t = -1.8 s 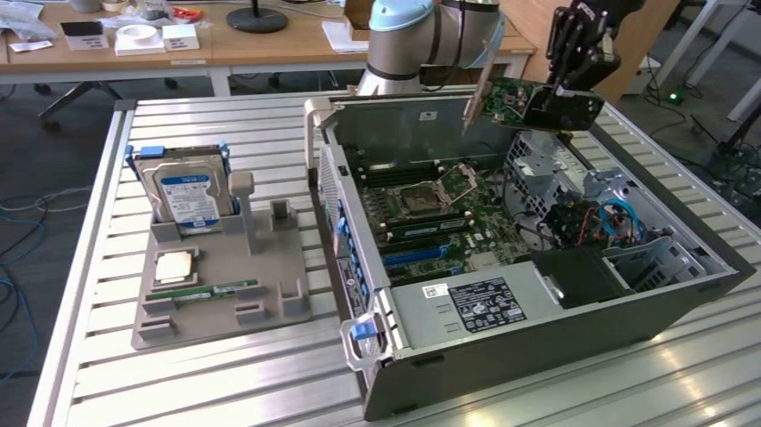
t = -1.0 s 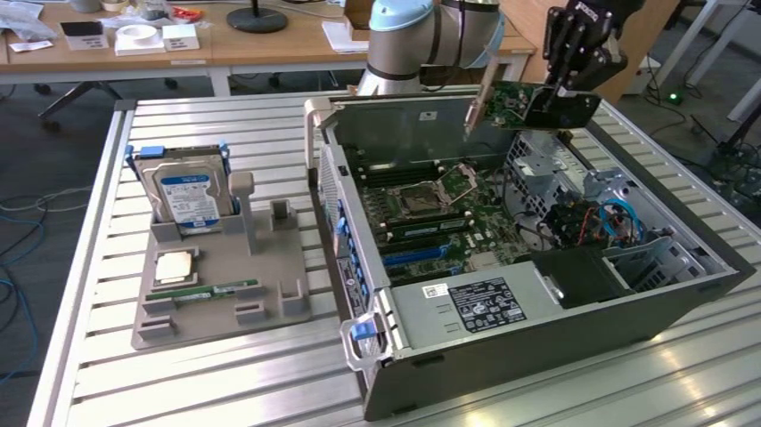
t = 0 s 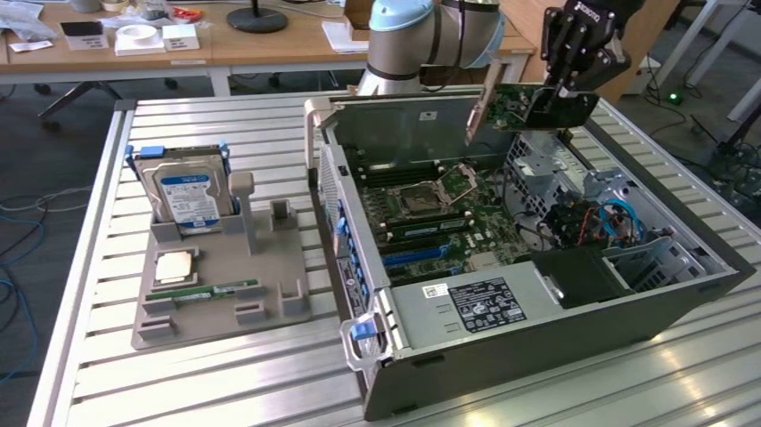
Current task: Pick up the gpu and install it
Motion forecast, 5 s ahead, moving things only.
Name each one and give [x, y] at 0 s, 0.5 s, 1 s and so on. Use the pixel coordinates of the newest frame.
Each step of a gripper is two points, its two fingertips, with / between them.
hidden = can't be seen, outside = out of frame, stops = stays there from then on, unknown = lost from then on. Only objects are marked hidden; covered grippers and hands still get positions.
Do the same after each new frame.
green graphics card with black fan: [536, 107] [534, 108] [531, 110] [528, 113] [524, 116] [521, 119] [517, 122] [512, 126] [507, 130] [502, 135] [496, 141]
gripper: [544, 104]/[550, 112] [542, 104]/[548, 112] [538, 106]/[544, 114] [536, 109]/[542, 117] [535, 112]/[542, 120] [531, 115]/[537, 123] [523, 119]/[530, 127] [517, 122]/[523, 130] [514, 123]/[520, 131] [509, 129]/[515, 137] [504, 135]/[510, 143]

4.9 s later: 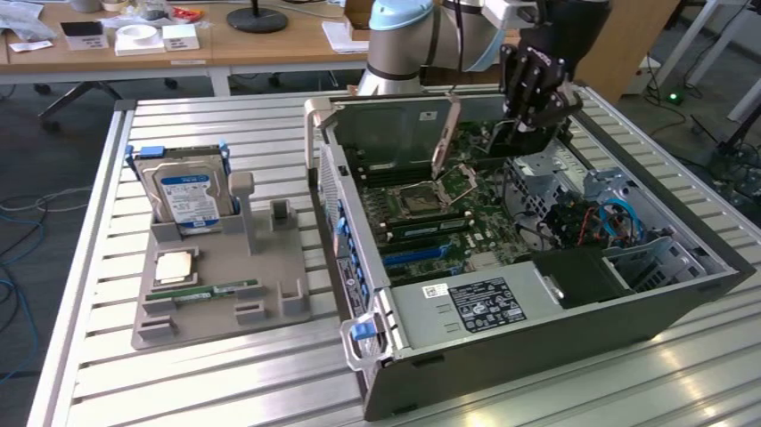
green graphics card with black fan: [497, 140] [493, 145] [489, 149] [488, 152] [486, 155] [484, 158] [484, 160] [480, 166] [474, 171] [471, 176] [467, 179]
gripper: [505, 133]/[511, 142] [500, 139]/[506, 148] [496, 144]/[501, 152] [493, 146]/[498, 155] [493, 149]/[499, 157] [493, 151]/[499, 160] [494, 154]/[499, 163] [490, 159]/[495, 167] [485, 164]/[491, 173] [482, 168]/[487, 177] [479, 172]/[484, 180]

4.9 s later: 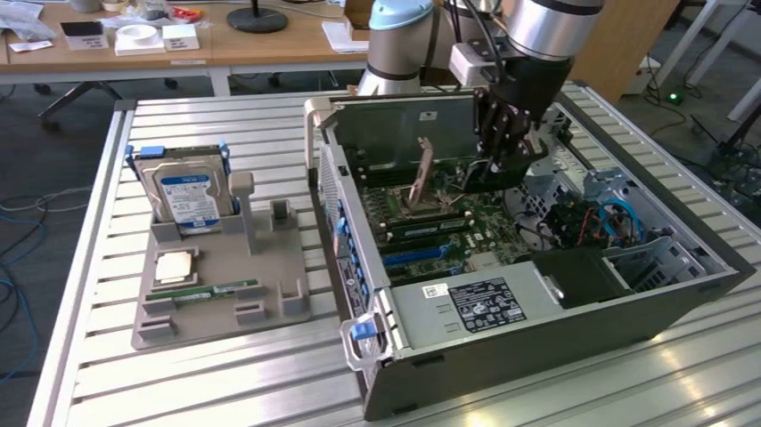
green graphics card with black fan: [467, 178] [464, 181] [461, 184] [459, 187] [457, 191] [455, 193] [454, 195] [453, 197] [451, 200] stops
gripper: [479, 171]/[484, 180] [476, 174]/[481, 183] [472, 177]/[477, 186] [471, 181]/[476, 189] [469, 184]/[474, 193] [466, 187]/[471, 196] [466, 187]/[471, 196] [465, 191]/[470, 200] [463, 195]/[468, 204] stops

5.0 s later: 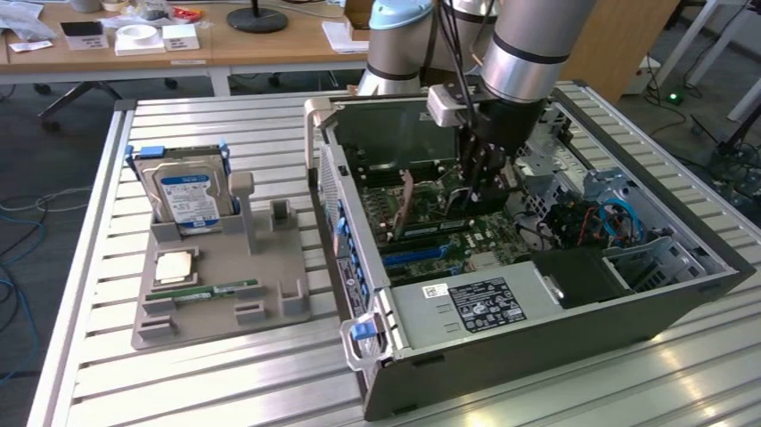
green graphics card with black fan: [448, 203] [446, 207] [443, 211] [441, 215] [439, 216] [437, 218] [435, 220] [433, 222] [431, 224] stops
gripper: [461, 197]/[466, 206] [459, 200]/[464, 209] [456, 203]/[461, 212] [453, 207]/[458, 216] [452, 208]/[456, 217] [451, 210]/[455, 219] [448, 213]/[453, 222] [445, 216]/[450, 225] [444, 216]/[448, 225] [441, 217]/[445, 226] [438, 219]/[442, 228]

